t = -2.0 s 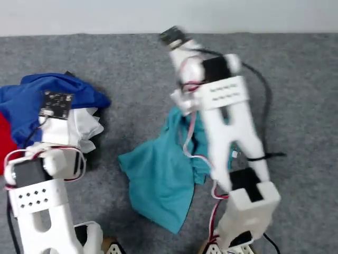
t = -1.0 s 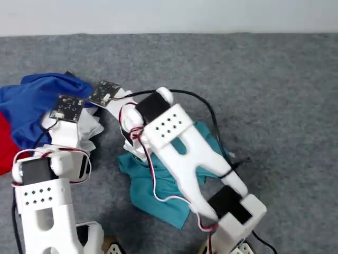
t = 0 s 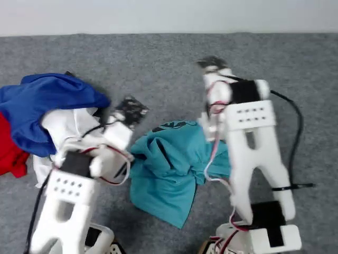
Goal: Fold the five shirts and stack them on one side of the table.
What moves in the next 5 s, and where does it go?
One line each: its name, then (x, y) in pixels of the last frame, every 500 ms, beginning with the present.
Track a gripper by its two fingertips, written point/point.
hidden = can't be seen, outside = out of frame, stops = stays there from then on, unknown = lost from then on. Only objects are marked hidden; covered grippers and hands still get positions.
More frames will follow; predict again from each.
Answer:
teal printed T-shirt: (173, 169) (173, 169) (170, 166) (168, 164) (168, 164) (168, 164) (165, 162) (153, 159) (146, 159) stops
left gripper: (130, 160)/(123, 157) (159, 157)/(153, 153) (146, 147)/(142, 145) (131, 144)/(124, 138) (131, 145)/(123, 139) (138, 146)/(134, 142) (121, 139)/(118, 137) (85, 136)/(82, 134) (72, 140)/(68, 138) stops
right gripper: (210, 135)/(215, 133) (229, 151)/(237, 149) (233, 154)/(241, 152) (233, 154)/(241, 152) (233, 154)/(241, 152) (233, 154)/(241, 152) (233, 154)/(241, 152) (218, 161)/(227, 155) (202, 155)/(212, 146) (195, 151)/(205, 141) (194, 149)/(199, 145)

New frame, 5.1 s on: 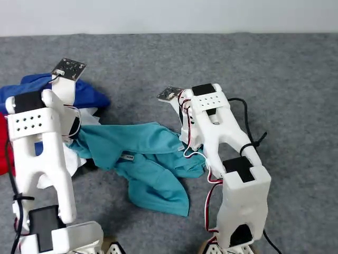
teal printed T-shirt: (146, 159) (147, 147) (146, 126) (147, 103) (152, 115) (158, 136) (162, 151) (164, 145) (165, 138) (167, 133) (169, 128)
left gripper: (73, 142)/(70, 140) (70, 132)/(67, 131) (63, 89)/(59, 87) (54, 47)/(50, 45) (71, 54)/(67, 51) (94, 73)/(91, 70) (113, 88)/(110, 85) (113, 85)/(110, 82) (113, 81)/(110, 79) (116, 76)/(113, 74) (123, 68)/(120, 66)
right gripper: (194, 149)/(198, 146) (207, 118)/(211, 115) (237, 69)/(241, 66) (253, 44)/(256, 41) (251, 60)/(254, 56) (245, 84)/(249, 81) (240, 103)/(244, 100) (238, 100)/(241, 97) (235, 98)/(239, 95) (239, 91)/(242, 88) (252, 79)/(255, 76)

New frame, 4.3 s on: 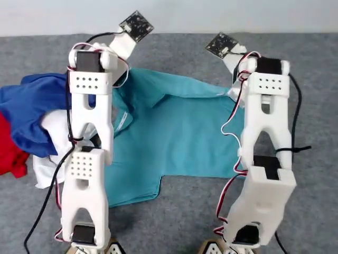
teal printed T-shirt: (166, 134) (168, 130) (170, 125) (171, 120) (170, 125) (169, 136) (168, 144) (168, 148) (169, 149) stops
left gripper: (113, 79)/(110, 77) (120, 71)/(117, 69) (128, 63)/(124, 61) (129, 60)/(126, 57) (124, 66)/(121, 63) (119, 90)/(116, 87) (112, 120)/(110, 117) (109, 146)/(106, 143) (105, 152)/(102, 150) (99, 139)/(95, 137) (92, 126)/(88, 125)
right gripper: (234, 96)/(237, 93) (247, 84)/(250, 81) (260, 72)/(263, 68) (261, 64)/(264, 60) (248, 82)/(251, 79) (247, 102)/(250, 99) (247, 119)/(250, 116) (245, 135)/(248, 132) (243, 144)/(247, 141) (246, 146)/(252, 140) (249, 147)/(257, 139)

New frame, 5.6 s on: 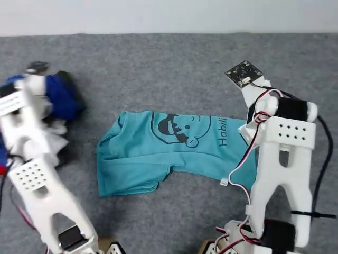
teal printed T-shirt: (172, 150) (172, 150) (172, 150) (172, 150) (172, 150) (172, 150) (171, 150) (171, 150) (170, 150) (166, 148) (161, 146)
white shirt: (38, 148) (30, 149) stops
left gripper: (49, 122)/(44, 123) (35, 116)/(31, 117) (97, 120)/(89, 115) (115, 132)/(108, 129) (99, 116)/(93, 113) (123, 126)/(118, 124) (107, 123)/(102, 120) (93, 122)/(89, 119) (111, 123)/(107, 120) (102, 120)/(98, 117) (96, 118)/(92, 116)
right gripper: (248, 149)/(257, 141) (243, 148)/(251, 140) (240, 149)/(248, 141) (239, 150)/(247, 142) (239, 150)/(247, 142) (239, 150)/(247, 142) (239, 150)/(247, 142) (239, 150)/(247, 142) (239, 150)/(247, 142) (238, 149)/(246, 141) (230, 148)/(239, 140)

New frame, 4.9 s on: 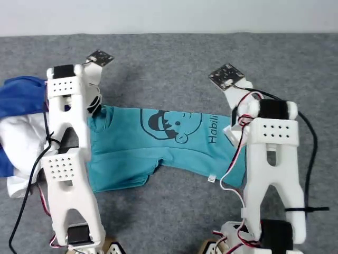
left gripper: (96, 116)/(91, 114) (100, 124)/(95, 121) (85, 119)/(80, 116) (101, 119)/(96, 116) (118, 117)/(113, 115) (109, 135)/(104, 131) (108, 177)/(99, 167) (108, 183)/(98, 168) (103, 179)/(97, 166) (101, 177)/(97, 168) (99, 167)/(95, 162)
right gripper: (235, 148)/(243, 140) (212, 148)/(219, 141) (219, 150)/(224, 145) (223, 151)/(228, 146) (225, 147)/(230, 142) (228, 143)/(233, 139) (230, 149)/(234, 144) (234, 153)/(238, 148) (236, 155)/(241, 150) (233, 160)/(239, 154) (227, 173)/(233, 164)

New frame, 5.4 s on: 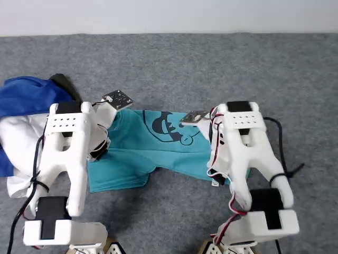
teal printed T-shirt: (164, 148) (164, 148) (161, 145) (160, 143) (166, 146) (172, 149) (172, 149) (171, 150) (171, 151) (172, 153) (172, 156)
left gripper: (97, 159)/(93, 157) (97, 159)/(93, 157) (95, 150)/(92, 148) (96, 137)/(93, 134) (105, 137)/(102, 134) (115, 137)/(111, 134) (111, 137)/(108, 134) (107, 137)/(104, 134) (105, 137)/(101, 134) stops
right gripper: (221, 184)/(229, 171) (221, 183)/(228, 173) (227, 169)/(231, 165) (234, 153)/(238, 149) (235, 155)/(239, 151) (237, 157)/(240, 153) (225, 172)/(229, 168) (214, 188)/(218, 184) (206, 200)/(211, 196) (210, 199)/(215, 193) (213, 198)/(219, 191)

